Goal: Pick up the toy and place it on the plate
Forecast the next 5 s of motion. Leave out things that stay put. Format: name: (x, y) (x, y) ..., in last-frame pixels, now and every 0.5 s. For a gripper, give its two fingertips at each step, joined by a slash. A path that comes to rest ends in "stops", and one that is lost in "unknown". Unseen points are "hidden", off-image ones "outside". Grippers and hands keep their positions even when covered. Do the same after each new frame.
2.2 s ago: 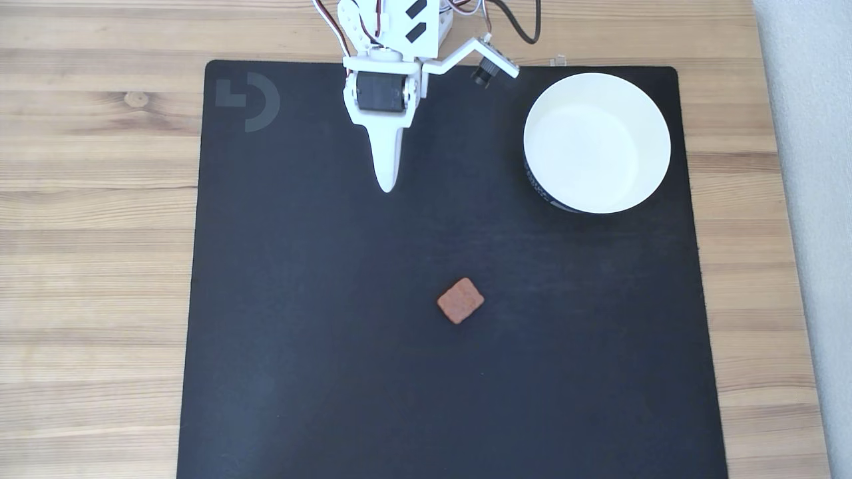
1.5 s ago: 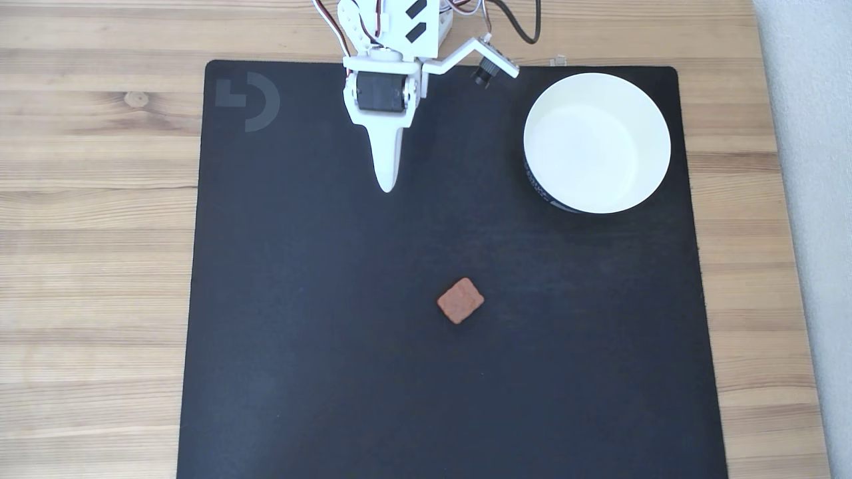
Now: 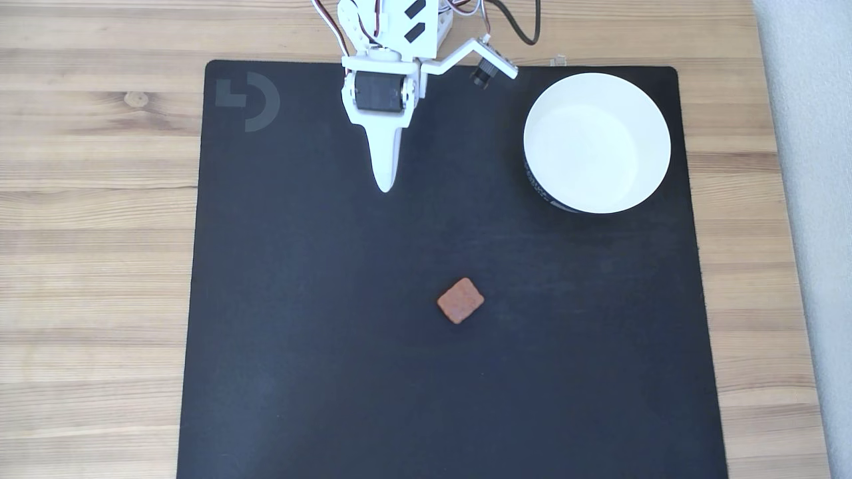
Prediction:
gripper: (387, 191)/(387, 192) (387, 191)/(387, 192) (387, 191)/(387, 192) (406, 179)/(406, 179) (429, 248)/(429, 248) (457, 314)/(457, 314) (471, 305)/(471, 306) (470, 302)/(471, 313) (469, 294)/(472, 329) (460, 276)/(476, 307) (451, 278)/(472, 306)

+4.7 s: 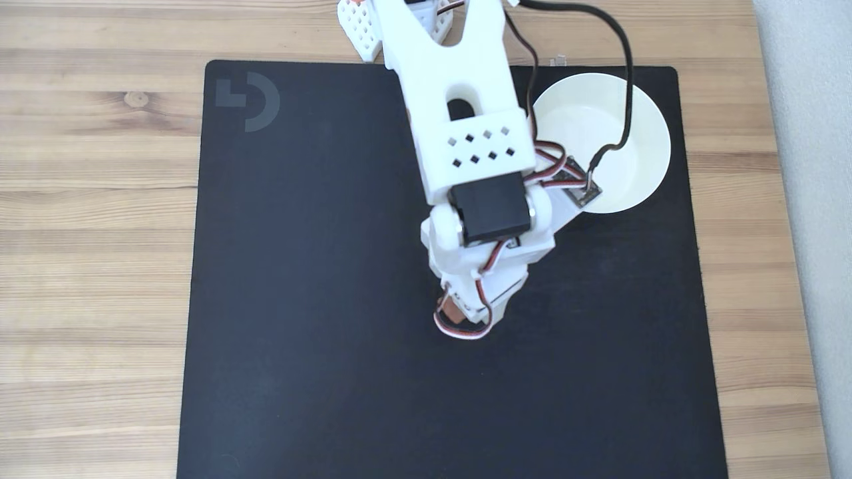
brown square toy: (461, 301) (461, 301) hidden hidden hidden hidden (502, 317) (661, 243) (741, 161) (699, 132) (644, 127)
gripper: (457, 277)/(477, 305) (448, 279)/(468, 307) (446, 283)/(465, 310) (444, 287)/(462, 312) (447, 290)/(455, 303) (450, 290)/(456, 301) (480, 305)/(487, 317) (653, 259)/(666, 271) (766, 148)/(783, 156) (714, 123)/(728, 129) (622, 118)/(631, 124)

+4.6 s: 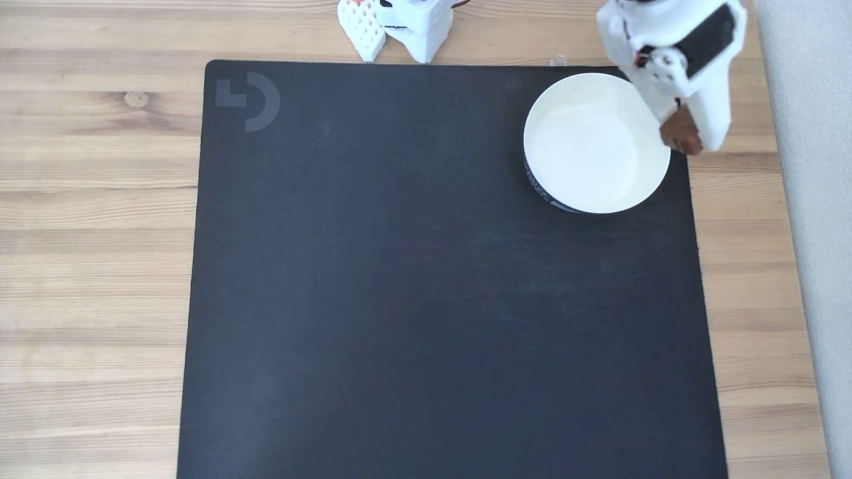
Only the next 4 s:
brown square toy: (686, 129) (633, 127) (580, 125) (578, 148) (576, 172) (575, 181) stops
gripper: (696, 126)/(708, 132) (605, 119)/(614, 125) (574, 126)/(581, 132) (574, 126)/(587, 137) (581, 132)/(582, 132) (424, 195)/(424, 195) (399, 196)/(399, 196) stops

